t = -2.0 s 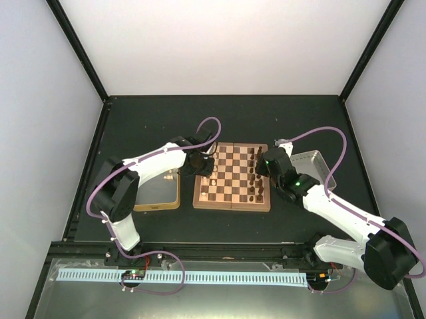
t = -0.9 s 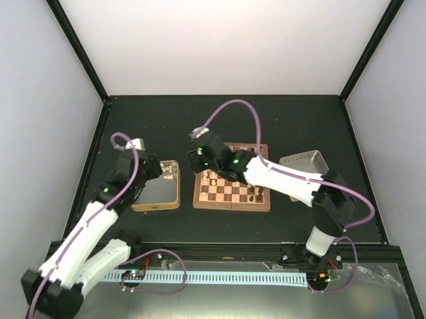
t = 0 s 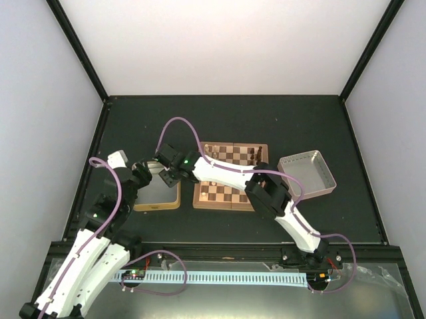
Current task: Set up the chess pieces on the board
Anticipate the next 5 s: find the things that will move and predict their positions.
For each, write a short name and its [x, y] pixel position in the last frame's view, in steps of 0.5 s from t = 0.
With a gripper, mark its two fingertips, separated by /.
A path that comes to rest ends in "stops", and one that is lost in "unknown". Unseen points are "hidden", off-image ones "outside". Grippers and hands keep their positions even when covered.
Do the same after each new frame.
yellow metal tin: [155, 185] [158, 185] [162, 184] [164, 184] stops
white chess piece: hidden hidden hidden hidden hidden hidden hidden [193, 165] [198, 169] [203, 173] [208, 167]
robot's left gripper: [130, 168]/[145, 160] [130, 168]/[145, 161] [131, 169]/[145, 161] [131, 169]/[146, 162] [133, 170]/[147, 162] [147, 173]/[162, 168] [186, 170]/[196, 170] [193, 167]/[196, 168] [199, 170]/[201, 171] [204, 176]/[205, 178] [199, 171]/[204, 177]
robot's right gripper: [165, 178]/[175, 170] [167, 180]/[176, 172] [172, 181]/[178, 176] [172, 180]/[178, 175] [176, 178]/[178, 176] [175, 164]/[178, 163] [186, 155]/[189, 155] [186, 160]/[189, 160] [190, 161]/[196, 159] [195, 170]/[200, 166] [202, 166]/[204, 165]

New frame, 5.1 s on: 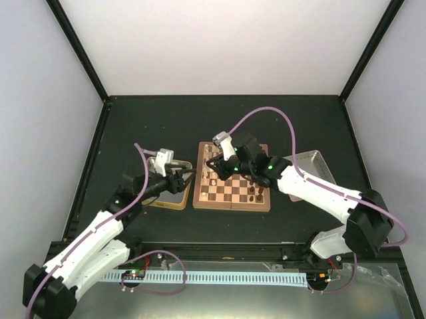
white chess piece: [209, 164] hidden hidden hidden hidden hidden [205, 188] stops
robot's left gripper: [186, 167]/[195, 171] [167, 165]/[180, 166] [168, 165]/[182, 165] [169, 166]/[183, 166] [170, 166]/[183, 166] [170, 165]/[183, 166] [170, 166]/[183, 166] [170, 166]/[183, 166] [170, 166]/[183, 166] [170, 167]/[184, 167] [175, 175]/[183, 173]
robot's right gripper: [208, 163]/[210, 162] [201, 176]/[203, 175] [200, 176]/[202, 174] [201, 179]/[203, 177] [200, 182]/[202, 180] [200, 185]/[203, 183] [207, 188]/[209, 187] [202, 185]/[205, 183] [200, 187]/[205, 183] [200, 177]/[207, 173] [211, 169]/[219, 166]

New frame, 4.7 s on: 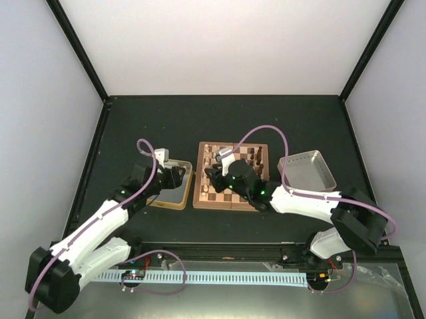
robot's left gripper: [172, 171]/[184, 170] [177, 173]/[184, 172] [175, 170]/[186, 170] [179, 169]/[186, 170] [177, 175]/[183, 175] [185, 170]/[190, 170] [187, 167]/[191, 167] [183, 171]/[185, 171] [187, 163]/[189, 162] [191, 159]/[191, 157] [192, 160]/[192, 158]
robot's right gripper: [205, 170]/[213, 166] [214, 169]/[222, 166] [217, 169]/[224, 166] [217, 171]/[224, 168] [216, 172]/[223, 169] [216, 172]/[223, 169] [216, 172]/[223, 169] [215, 172]/[222, 169] [208, 170]/[217, 165] [195, 170]/[206, 159] [192, 163]/[201, 154]

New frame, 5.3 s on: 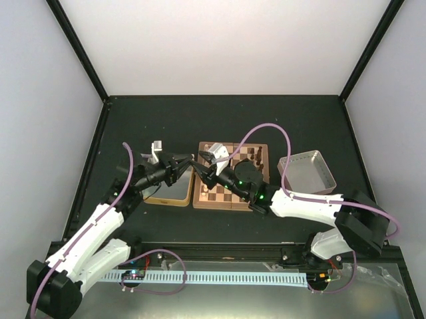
robot's left gripper: [192, 160]/[192, 158] [194, 158]/[194, 156] [199, 166]/[200, 156] [193, 170]/[199, 160] [189, 167]/[200, 161] [188, 163]/[200, 161] [190, 164]/[202, 163] [190, 163]/[203, 163] stops
robot's right gripper: [190, 162]/[198, 153] [193, 159]/[195, 157] [201, 160]/[202, 159] [215, 175]/[216, 175] [236, 162]/[241, 162] [291, 157]/[301, 162] [313, 164]/[320, 171] [314, 158]/[320, 165] [316, 166]/[320, 171] [316, 168]/[317, 168] [285, 156]/[286, 157]

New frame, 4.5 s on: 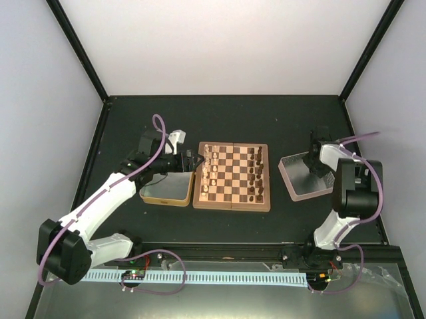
white pawn: hidden hidden hidden hidden hidden hidden hidden [210, 167] [210, 168] [213, 170] [217, 172]
robot's left gripper: [191, 160]/[204, 159] [191, 161]/[204, 160] [189, 166]/[202, 165] [189, 166]/[202, 165] [189, 166]/[202, 165] [189, 167]/[202, 166] [190, 175]/[203, 178] [202, 169]/[214, 175] [209, 169]/[212, 171] [209, 170]/[210, 171] [217, 183]/[219, 184]
robot's right gripper: [316, 168]/[316, 169] [279, 157]/[280, 158] [236, 181]/[238, 181] [231, 187]/[236, 186] [230, 186]/[236, 184] [232, 184]/[235, 183] [219, 168]/[221, 169] [209, 166]/[210, 169] [209, 165]/[210, 168] [215, 160]/[220, 169] [250, 158]/[260, 165]

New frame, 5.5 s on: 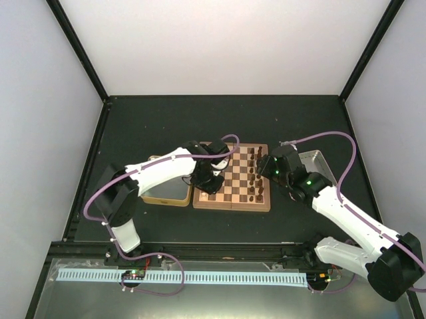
robot's left gripper: [212, 192]/[214, 193] [211, 192]/[213, 193] [211, 191]/[214, 192] [209, 189]/[215, 192] [201, 171]/[209, 173] [177, 171]/[186, 170] [177, 170]/[183, 169] [180, 167]/[182, 167] [185, 165]/[187, 165] [218, 174]/[220, 175] [223, 176]/[224, 178]
robot's right gripper: [258, 160]/[270, 166] [261, 160]/[273, 166] [262, 160]/[275, 166] [262, 160]/[275, 166] [261, 160]/[274, 166] [259, 162]/[272, 168] [259, 162]/[272, 168] [259, 162]/[271, 168] [246, 164]/[259, 168] [224, 170]/[232, 171] [223, 173]/[226, 174]

